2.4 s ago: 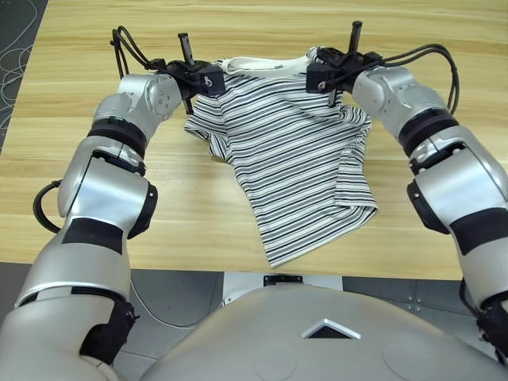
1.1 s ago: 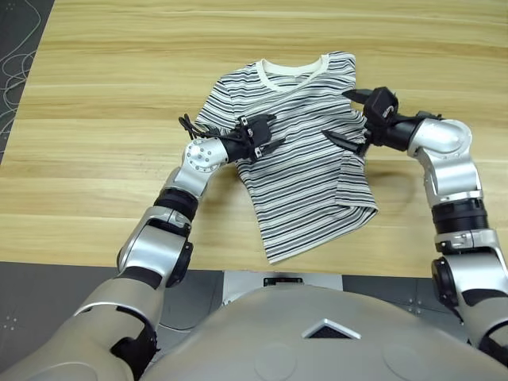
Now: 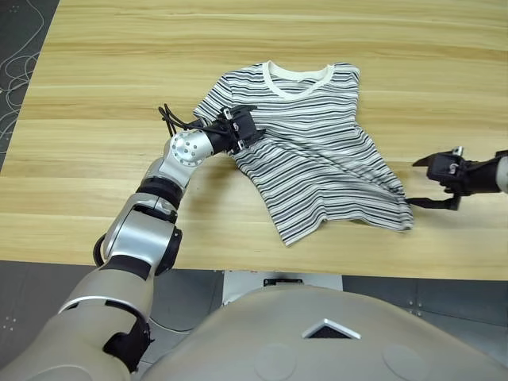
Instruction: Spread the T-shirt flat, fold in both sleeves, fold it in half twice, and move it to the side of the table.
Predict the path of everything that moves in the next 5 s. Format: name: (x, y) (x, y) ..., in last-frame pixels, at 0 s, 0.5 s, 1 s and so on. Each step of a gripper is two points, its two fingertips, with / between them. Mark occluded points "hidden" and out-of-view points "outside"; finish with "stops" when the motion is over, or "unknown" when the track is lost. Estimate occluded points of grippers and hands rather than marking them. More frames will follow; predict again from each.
black and white striped T-shirt: (303, 150) (298, 164) (297, 167) (297, 167) (296, 166) (293, 164) stops
left gripper: (257, 107)/(267, 131) (268, 136)/(268, 160) (255, 125)/(257, 151) (264, 112)/(269, 137) (266, 105)/(273, 130) (263, 102)/(272, 126) (260, 99)/(271, 123) (259, 97)/(272, 118) (257, 97)/(270, 119) (258, 100)/(270, 122) (264, 110)/(271, 133)
right gripper: (412, 165)/(405, 201) (414, 162)/(409, 198) (393, 67)/(367, 104) (354, 70)/(343, 114) (335, 57)/(323, 94) (328, 33)/(306, 55) (320, 10)/(289, 16) (378, 0)/(343, 10) (336, 11)/(307, 59) (344, 56)/(323, 95) (340, 69)/(319, 107)

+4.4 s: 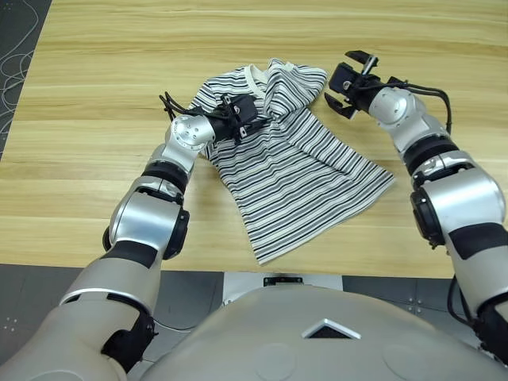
black and white striped T-shirt: (291, 163) (291, 164) (291, 165) (291, 167) (291, 168) (292, 170) (293, 172) (294, 174) (291, 174) (285, 172) (279, 171)
left gripper: (256, 98)/(270, 120) (263, 108)/(271, 131) (267, 114)/(272, 137) (267, 114)/(273, 137) (267, 114)/(275, 137) (268, 121)/(276, 145) (271, 133)/(277, 158) (274, 145)/(278, 171) (263, 153)/(267, 179) (243, 159)/(248, 183) (222, 164)/(229, 187)
right gripper: (344, 53)/(324, 93) (341, 67)/(320, 105) (343, 92)/(326, 130) (356, 136)/(348, 175) (369, 180)/(371, 219) (367, 180)/(368, 219) (353, 151)/(349, 188) (340, 122)/(330, 158) (339, 118)/(327, 154) (345, 131)/(336, 168) (352, 144)/(344, 183)

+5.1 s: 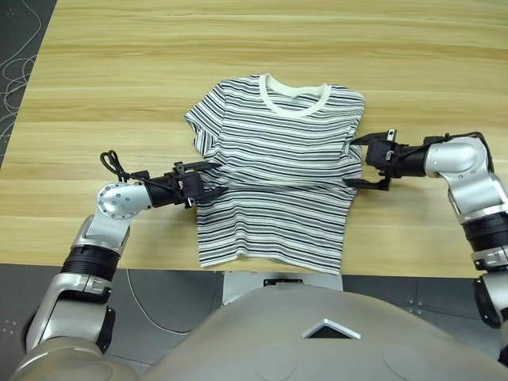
black and white striped T-shirt: (279, 171) (264, 185) (266, 184) (266, 184) (266, 181) (272, 178) stops
left gripper: (222, 164)/(229, 188) (223, 194)/(223, 218) (243, 171)/(244, 196) (233, 117)/(241, 141) (224, 106)/(237, 125) (222, 106)/(235, 127) (222, 106)/(235, 125) (223, 106)/(236, 127) (173, 45)/(189, 50) (152, 123)/(146, 129) (187, 131)/(179, 137)
right gripper: (349, 143)/(342, 180) (361, 110)/(350, 148) (354, 106)/(341, 142) (347, 111)/(335, 146) (339, 113)/(327, 149) (367, 102)/(356, 141) (383, 112)/(371, 151) (368, 81)/(355, 126) (396, 87)/(373, 126) (399, 97)/(375, 135) (399, 98)/(375, 136)

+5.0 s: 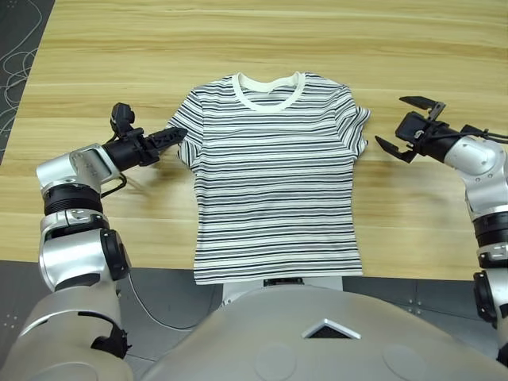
left gripper: (187, 131)/(179, 137) (198, 119)/(190, 129) (205, 125)/(198, 133) (205, 123)/(200, 129) (208, 114)/(205, 119) (204, 105)/(201, 109) (204, 99)/(202, 104) (244, 107)/(241, 111) (269, 112)/(265, 113) (233, 64)/(238, 63) (231, 71)/(237, 69)
right gripper: (399, 98)/(375, 136) (399, 101)/(375, 138) (399, 101)/(375, 139) (399, 100)/(375, 137) (396, 100)/(373, 138) (393, 102)/(370, 139) (392, 102)/(370, 140) (390, 102)/(368, 139) (386, 97)/(364, 132) (380, 95)/(357, 115) (370, 106)/(350, 122)

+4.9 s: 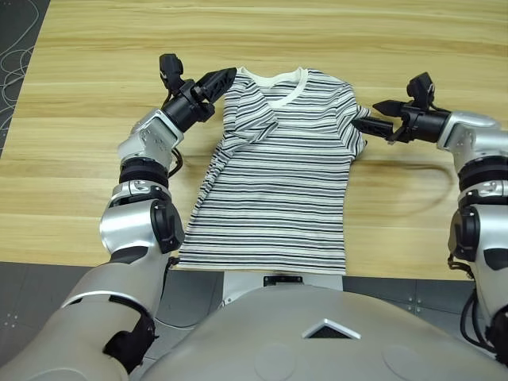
left gripper: (231, 71)/(237, 69) (233, 72)/(239, 70) (234, 75)/(240, 73) (238, 93)/(244, 93) (234, 95)/(240, 95) (233, 94)/(239, 94) (234, 93)/(239, 93) (234, 93)/(240, 92) (235, 93)/(241, 92) (235, 87)/(243, 90) (213, 58)/(228, 76)
right gripper: (372, 106)/(352, 121) (363, 108)/(341, 122) (357, 114)/(348, 121) (358, 119)/(352, 122) (357, 103)/(352, 105) (326, 111)/(321, 113) (310, 119)/(300, 128) (298, 123)/(282, 142) (281, 120)/(264, 152) (287, 120)/(270, 153) (359, 77)/(329, 125)

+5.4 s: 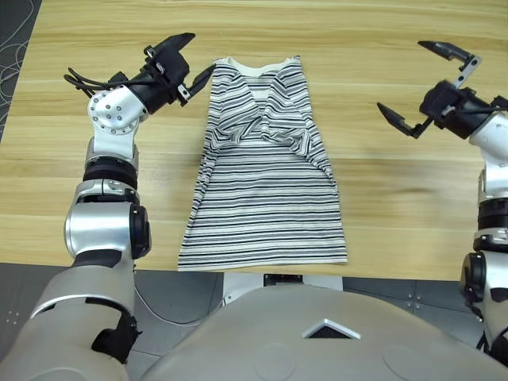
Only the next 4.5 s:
left gripper: (195, 35)/(216, 64) (204, 137)/(223, 144) (212, 239)/(229, 224) (197, 241)/(215, 227) (179, 257)/(198, 243) (195, 255)/(212, 240) (211, 252)/(227, 238) (214, 252)/(231, 238) stops
right gripper: (418, 42)/(377, 102) (394, 129)/(363, 154) (370, 216)/(349, 205) (363, 224)/(342, 213) (356, 231)/(337, 221) (349, 232)/(331, 222) (342, 234)/(324, 224) (341, 233)/(324, 222) (341, 231)/(326, 220) (341, 230)/(327, 217)

